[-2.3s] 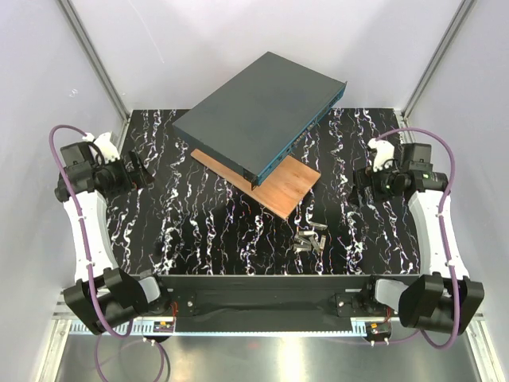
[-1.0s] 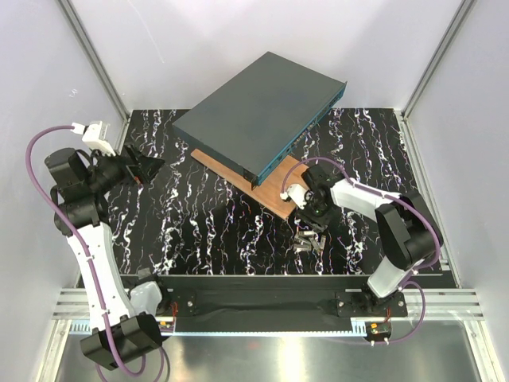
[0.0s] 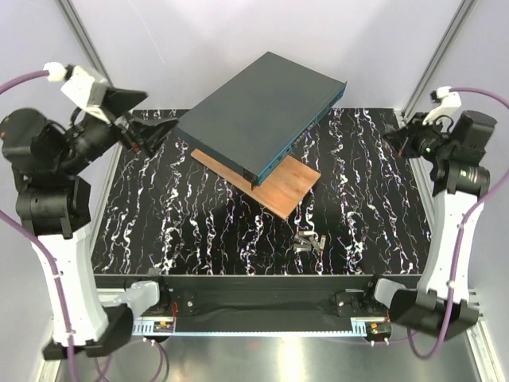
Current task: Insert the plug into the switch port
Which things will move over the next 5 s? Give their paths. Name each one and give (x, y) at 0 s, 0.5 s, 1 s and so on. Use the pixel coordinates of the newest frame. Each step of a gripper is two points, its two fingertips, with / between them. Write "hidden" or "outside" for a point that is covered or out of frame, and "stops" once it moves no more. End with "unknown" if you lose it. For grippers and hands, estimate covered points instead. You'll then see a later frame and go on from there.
small silver transceiver plug: (390, 131) (374, 132) (371, 148) hidden hidden hidden (321, 168) (322, 177) (322, 188) (322, 198) (322, 199)
robot's left gripper: (147, 93)/(177, 115) (282, 137)/(298, 169) (326, 149)/(341, 174) (341, 146)/(355, 166) (348, 150)/(363, 170) (359, 163)/(361, 166) (320, 172)/(321, 175) (316, 199)/(316, 202) (313, 197)/(313, 200) (315, 198)/(315, 202) (316, 201)/(316, 204)
robot's right gripper: (387, 136)/(387, 136) (371, 134)/(371, 134) (371, 147)/(371, 147) (368, 154)/(368, 154) (366, 158)/(366, 158) (364, 160)/(366, 161) (348, 181)/(363, 159) (336, 196)/(340, 167) (332, 207)/(334, 185) (330, 214)/(331, 196) (329, 217)/(330, 201)

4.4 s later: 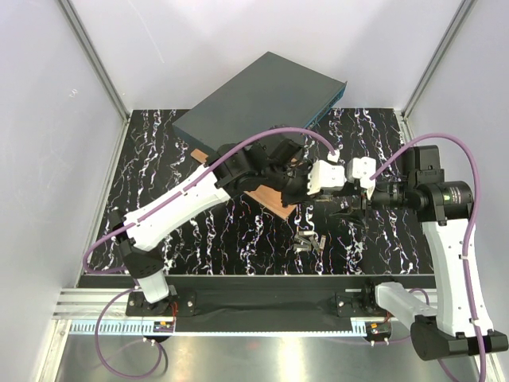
small silver transceiver plug: (322, 198) (322, 199) (322, 202) (322, 203) (322, 202) (318, 191) (315, 180) (316, 181) (314, 185) (313, 190) (315, 190)
robot's left gripper: (315, 198)/(315, 202) (316, 200)/(315, 203) (315, 203)/(315, 207) (315, 205)/(315, 208) (315, 205)/(315, 209) (289, 171)/(292, 189) (299, 164)/(301, 187) (308, 171)/(309, 186) (312, 184)/(312, 188) (309, 188)/(309, 191) (312, 189)/(312, 192)
robot's right gripper: (330, 214)/(332, 195) (329, 216)/(330, 200) (328, 216)/(330, 198) (327, 212)/(329, 200) (327, 208)/(328, 205) (325, 194)/(325, 191) (321, 185)/(321, 183) (321, 187)/(321, 184) (321, 198)/(322, 179) (321, 198)/(322, 182) (319, 200)/(320, 187)

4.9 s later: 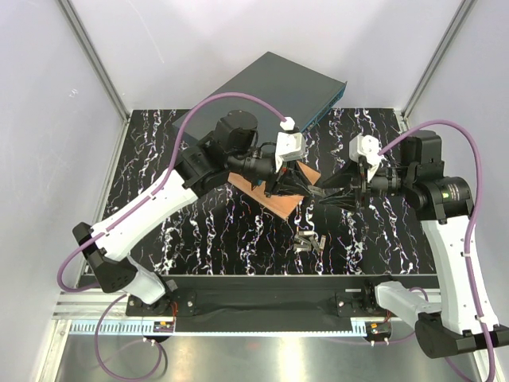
small silver transceiver plug: (315, 191) (315, 183) (315, 174) (314, 164) (308, 156) (304, 149) stops
robot's left gripper: (312, 189)/(312, 192) (312, 183)/(312, 196) (267, 122)/(283, 145) (256, 123)/(261, 127) (258, 130)/(258, 130) (259, 129)/(259, 129) stops
robot's right gripper: (319, 200)/(320, 186) (319, 192)/(319, 192) (323, 180)/(323, 180) (317, 171)/(317, 171) (313, 158)/(313, 158) (309, 155)/(309, 155) stops

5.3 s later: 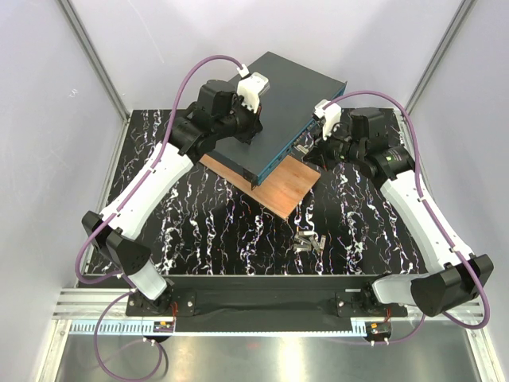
robot's right gripper: (307, 156)/(307, 156) (305, 157)/(305, 157) (305, 156)/(305, 156) (305, 154)/(305, 154) (300, 152)/(300, 152) (297, 153)/(300, 150) (299, 158)/(310, 145) (316, 160)/(318, 158) (308, 154)/(308, 154) (301, 149)/(301, 149) (297, 148)/(297, 148)

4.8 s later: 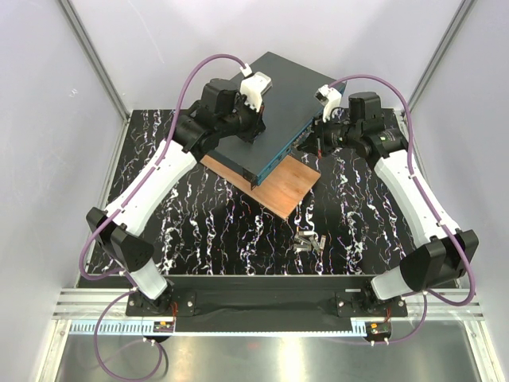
robot's left gripper: (265, 128)/(265, 128) (265, 127)/(265, 127) (267, 127)/(267, 127) (267, 127)/(267, 127) (267, 127)/(267, 127) (267, 127)/(267, 127) (267, 127)/(267, 127) (267, 127)/(267, 127) (268, 127)/(268, 127) (265, 120)/(265, 120) (205, 84)/(205, 84)

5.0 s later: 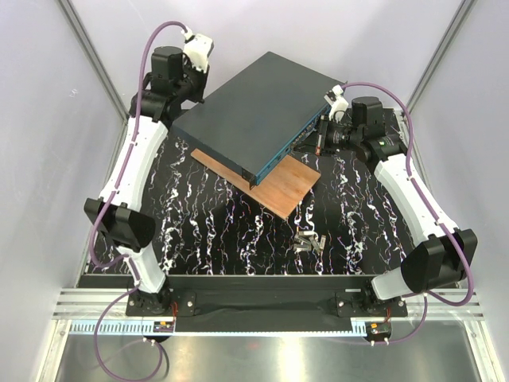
small silver transceiver plug: (323, 242) (323, 242) (323, 242) (323, 242) (323, 242) (323, 242) (323, 242) (323, 242) (323, 242) (323, 242) (328, 221)
robot's left gripper: (204, 85)/(204, 85) (203, 98)/(203, 98) (215, 100)/(215, 100) (202, 90)/(216, 99) (178, 89)/(200, 106) (204, 136)/(216, 157) (223, 164)/(229, 190) (215, 155)/(227, 178) (210, 151)/(224, 173) (210, 150)/(225, 173) (213, 153)/(228, 174)
robot's right gripper: (294, 149)/(294, 149) (295, 149)/(295, 149) (294, 149)/(294, 149) (304, 156)/(311, 155) (333, 209)/(341, 199) (327, 248)/(326, 233) (320, 239)/(320, 231) (319, 217)/(322, 217) (316, 245)/(332, 248) (319, 241)/(329, 244) (329, 223)/(329, 223)

